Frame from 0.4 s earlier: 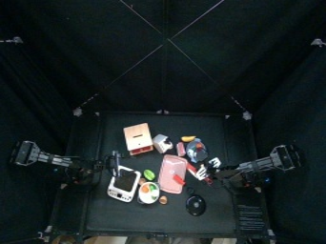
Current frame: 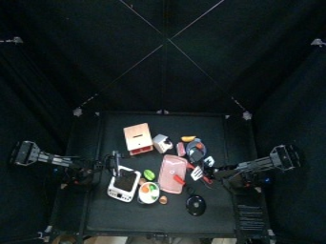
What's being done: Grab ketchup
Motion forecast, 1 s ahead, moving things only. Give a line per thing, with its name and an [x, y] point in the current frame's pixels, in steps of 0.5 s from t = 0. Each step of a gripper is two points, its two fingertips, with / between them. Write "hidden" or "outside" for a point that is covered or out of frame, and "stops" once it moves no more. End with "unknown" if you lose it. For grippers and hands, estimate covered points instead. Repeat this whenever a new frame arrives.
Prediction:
right gripper: [189, 155]/[189, 155] [180, 165]/[180, 165] [173, 172]/[177, 165]

